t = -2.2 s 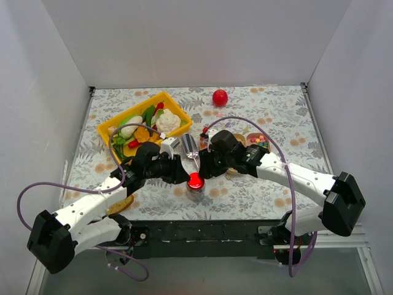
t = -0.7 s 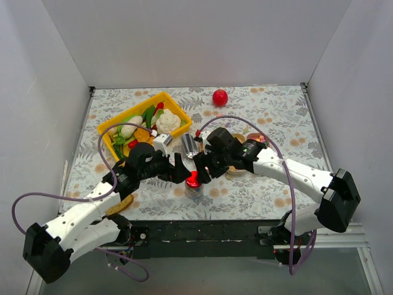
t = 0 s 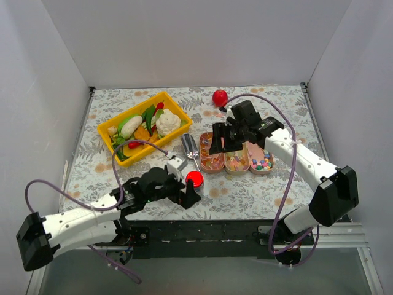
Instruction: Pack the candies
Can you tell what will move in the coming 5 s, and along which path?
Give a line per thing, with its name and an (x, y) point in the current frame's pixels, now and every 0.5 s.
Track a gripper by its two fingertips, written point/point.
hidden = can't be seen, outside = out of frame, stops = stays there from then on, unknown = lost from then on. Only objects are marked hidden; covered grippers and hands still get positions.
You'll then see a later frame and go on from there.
glass jar with red lid: (195, 185) (196, 183) (196, 182) (196, 181) (195, 180) (195, 180) (196, 180) (198, 180) (198, 180) (199, 180) (202, 178)
robot's left gripper: (184, 185)/(200, 196) (179, 183)/(198, 192) (182, 179)/(200, 191) (184, 175)/(203, 188) (188, 170)/(206, 182) (190, 173)/(205, 183) (192, 173)/(206, 183) (194, 173)/(208, 183) (194, 173)/(209, 183) (194, 173)/(208, 183) (197, 171)/(212, 181)
robot's right gripper: (210, 152)/(222, 151) (209, 153)/(219, 152) (201, 161)/(209, 160) (200, 165)/(207, 164) (199, 169)/(204, 168) (197, 165)/(202, 164) (196, 166)/(197, 165) (200, 168)/(200, 168) (205, 172)/(206, 172) (201, 162)/(207, 160) (198, 165)/(201, 164)

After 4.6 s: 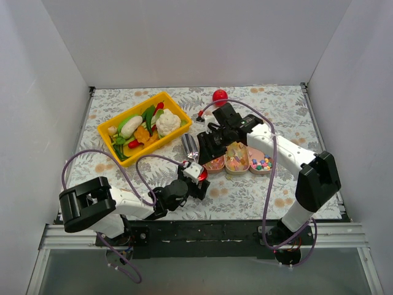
robot's right gripper: (199, 164)/(205, 161) (198, 165)/(201, 164) (203, 166)/(205, 165) (212, 170)/(213, 169) (205, 160)/(209, 159) (201, 162)/(204, 160) (202, 167)/(204, 166) (204, 160)/(206, 159) (204, 163)/(205, 162) (204, 163)/(205, 163) (210, 166)/(211, 166)

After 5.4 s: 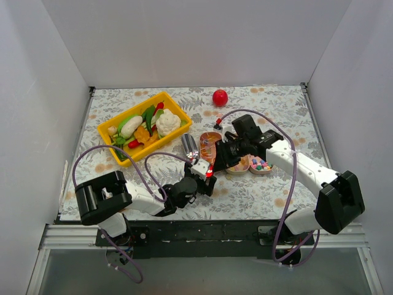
glass jar with red lid: (206, 176) (206, 176) (206, 176) (206, 176) (206, 176) (208, 177) (211, 178) (214, 178) (215, 178) (215, 178) (210, 177)
robot's left gripper: (200, 170)/(215, 179) (200, 170)/(215, 179) (200, 170)/(215, 179) (200, 170)/(215, 179) (200, 170)/(215, 179) (201, 171)/(216, 180) (205, 172)/(220, 181) (208, 172)/(222, 182) (209, 172)/(224, 182) (209, 172)/(224, 182) (198, 177)/(216, 188)
robot's right gripper: (213, 169)/(215, 168) (206, 159)/(210, 157) (204, 166)/(206, 165) (204, 163)/(206, 162) (203, 162)/(205, 162) (206, 164)/(206, 164) (211, 165)/(211, 165) (214, 165)/(214, 165) (218, 165)/(218, 165) (219, 166)/(219, 166) (216, 174)/(219, 172)

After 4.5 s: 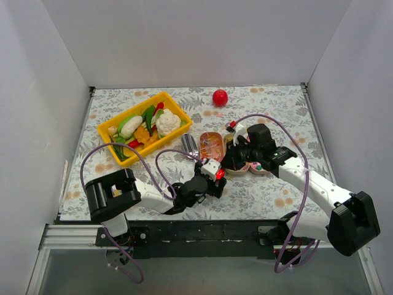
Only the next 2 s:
glass jar with red lid: (216, 178) (210, 177) (206, 177) stops
robot's left gripper: (209, 172)/(224, 182) (199, 177)/(217, 188) (190, 174)/(208, 187) (173, 165)/(195, 173) (154, 144)/(177, 141)
robot's right gripper: (219, 166)/(219, 166) (216, 172)/(219, 171) (210, 166)/(221, 160) (218, 156)/(232, 151) (237, 143)/(253, 145)

